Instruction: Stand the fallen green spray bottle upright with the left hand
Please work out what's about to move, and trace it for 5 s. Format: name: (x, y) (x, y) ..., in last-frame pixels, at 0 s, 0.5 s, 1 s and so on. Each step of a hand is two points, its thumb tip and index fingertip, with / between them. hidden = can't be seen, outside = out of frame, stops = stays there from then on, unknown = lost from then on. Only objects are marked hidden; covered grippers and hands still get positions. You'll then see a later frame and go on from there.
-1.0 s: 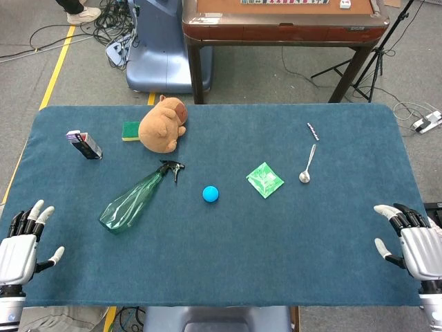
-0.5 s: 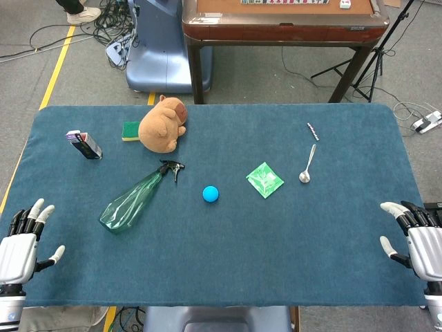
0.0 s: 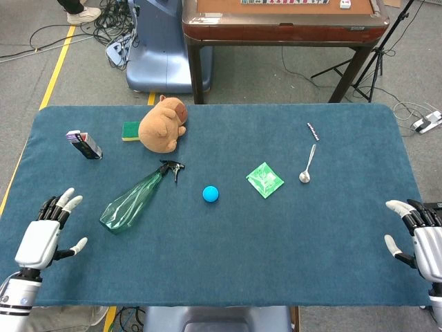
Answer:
green spray bottle: (136, 199) (136, 199) (136, 199) (138, 200) (142, 202) (144, 203) (144, 203) (142, 203) (139, 203) stops
left robot hand: (86, 239)/(81, 197) (126, 225)/(122, 187) (146, 200)/(140, 178) (155, 189)/(144, 176) (167, 189)/(153, 180) (174, 198)/(163, 182) (162, 221)/(165, 181) (138, 228)/(157, 188) (136, 226)/(151, 185) (144, 220)/(156, 183) (150, 216)/(162, 185)
right robot hand: (387, 236)/(387, 203) (386, 237)/(387, 204) (389, 238)/(390, 205) (391, 239)/(392, 206) stops

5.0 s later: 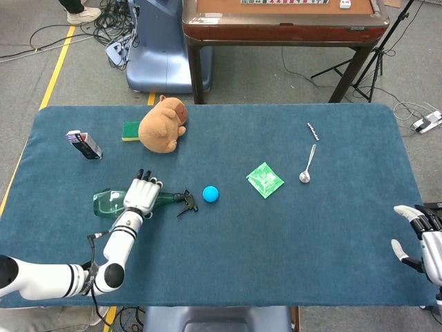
green spray bottle: (138, 203) (141, 202) (143, 198) (149, 185) (140, 176) (137, 180) (128, 183) (126, 187) stops
left robot hand: (151, 216)/(162, 185) (154, 214)/(165, 187) (158, 209)/(166, 182) (161, 193)/(161, 168) (146, 178)/(135, 153) (142, 181)/(128, 158) (131, 185)/(125, 163) (124, 187)/(111, 154) (113, 194)/(101, 158) (87, 207)/(70, 167) (73, 235)/(61, 194)
right robot hand: (394, 241)/(394, 208) (397, 242)/(398, 210) (398, 243)/(400, 210) (394, 242)/(394, 209) (392, 241)/(393, 208) (394, 241)/(395, 209) (394, 241)/(394, 208) (392, 240)/(393, 207) (393, 240)/(394, 207) (390, 240)/(390, 208) (384, 242)/(383, 210)

